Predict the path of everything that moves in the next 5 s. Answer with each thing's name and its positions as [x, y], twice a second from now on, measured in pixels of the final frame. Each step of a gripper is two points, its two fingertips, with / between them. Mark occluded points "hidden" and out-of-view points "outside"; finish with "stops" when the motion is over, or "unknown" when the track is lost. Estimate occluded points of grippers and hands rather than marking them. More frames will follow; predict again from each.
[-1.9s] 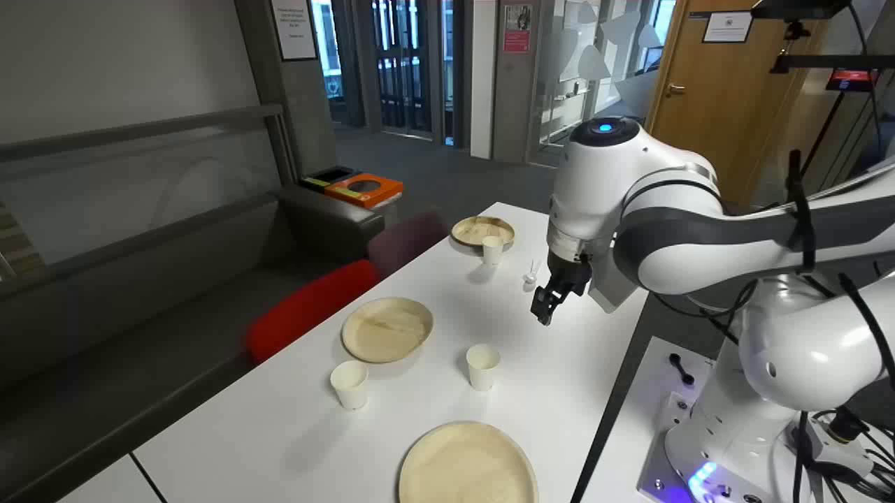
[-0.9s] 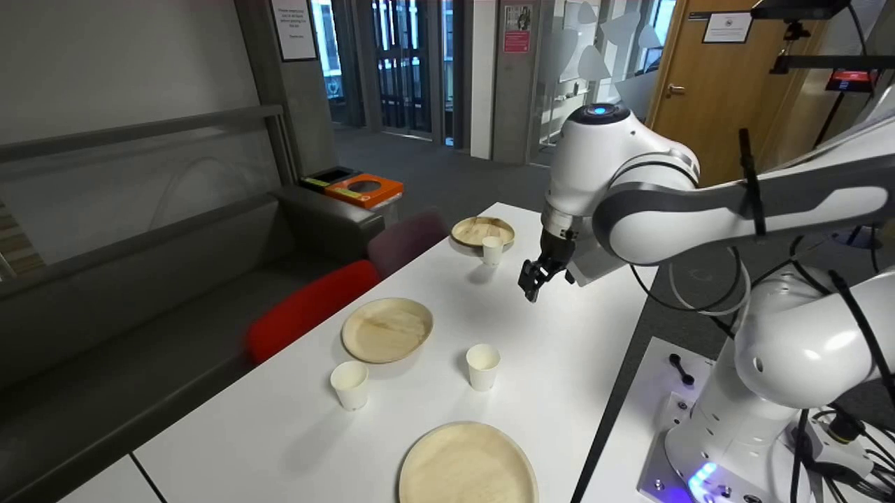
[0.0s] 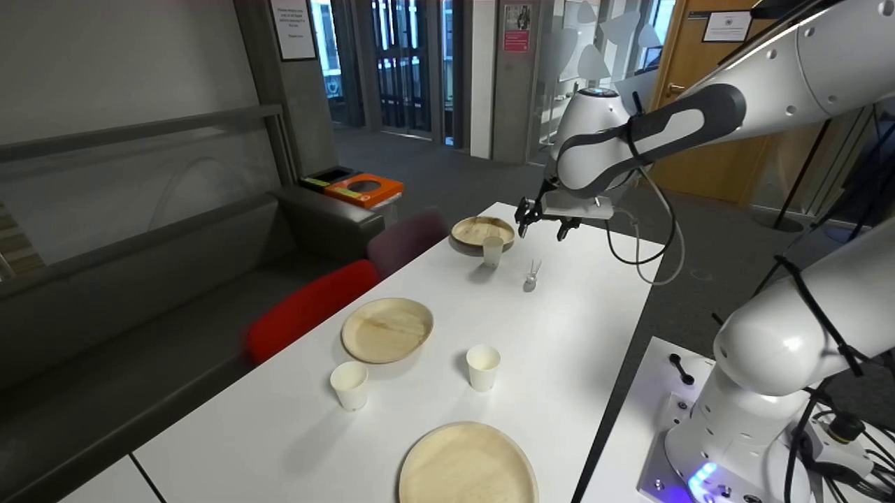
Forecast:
gripper: [557, 238]/[523, 236] [556, 239]/[521, 237] [536, 237]/[504, 227] [527, 243]/[504, 229] [530, 253]/[509, 242] [548, 254]/[525, 246] [554, 254]/[530, 247] [551, 254]/[527, 248] [548, 265]/[524, 260] [551, 273]/[527, 268] [548, 276]/[533, 273]

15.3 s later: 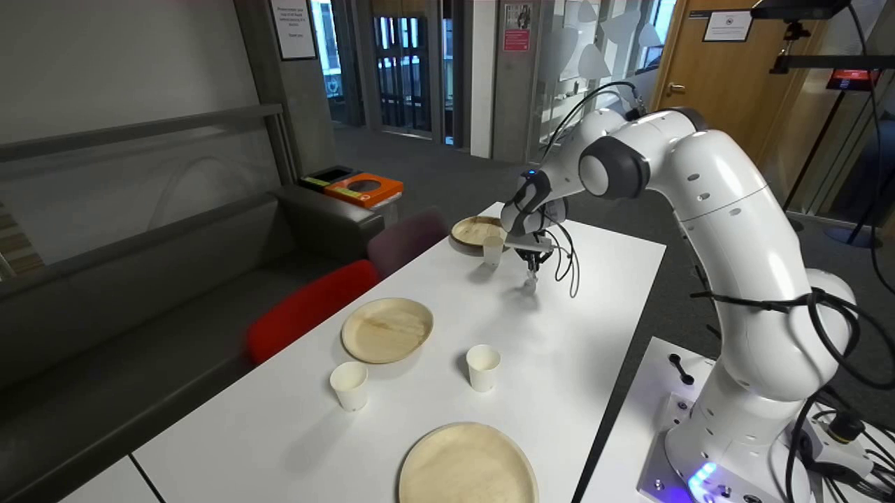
white plastic spoon: [531, 272] [528, 274] [525, 275] [520, 274] [510, 272] [503, 270] [495, 270] [487, 270] [486, 276] [489, 315] [493, 335]
gripper: [536, 270]/[533, 270] [536, 262]/[533, 261] [535, 266]/[532, 265] [525, 279]/[523, 278] [515, 271]/[513, 269] [509, 275]/[509, 273] [498, 274]/[499, 272] [488, 269]/[489, 267] [489, 272]/[490, 270] [491, 322]/[492, 319] [505, 336]/[504, 333]

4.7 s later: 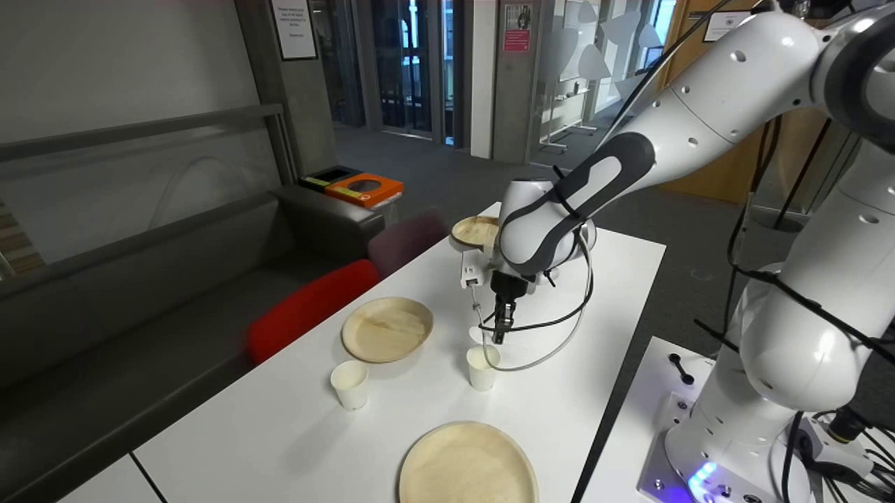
white plastic spoon: [491, 338] [495, 333] [496, 347] [493, 390] [489, 433] [478, 483] hidden [453, 502] hidden hidden hidden
gripper: [497, 342]/[497, 339] [509, 324]/[509, 321] [502, 356]/[502, 353] [507, 415]/[506, 411] [499, 440]/[498, 436] [478, 492]/[479, 487] outside outside [475, 475]/[478, 471] [486, 469]/[488, 465] [491, 474]/[493, 470]

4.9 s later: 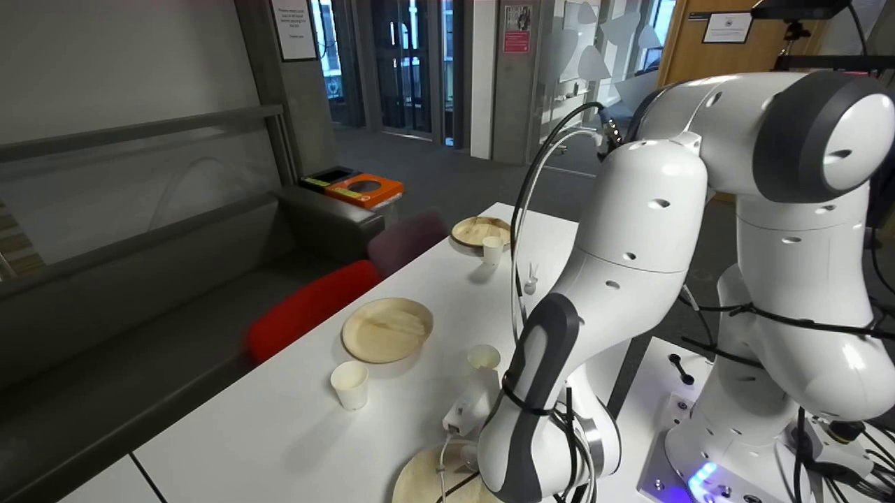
gripper: [489, 473]/[491, 468] [505, 492]/[506, 487] [498, 467]/[499, 462] [489, 493]/[488, 487] outside outside outside/[499, 501] outside/[495, 498] outside [464, 492]/[465, 486] outside

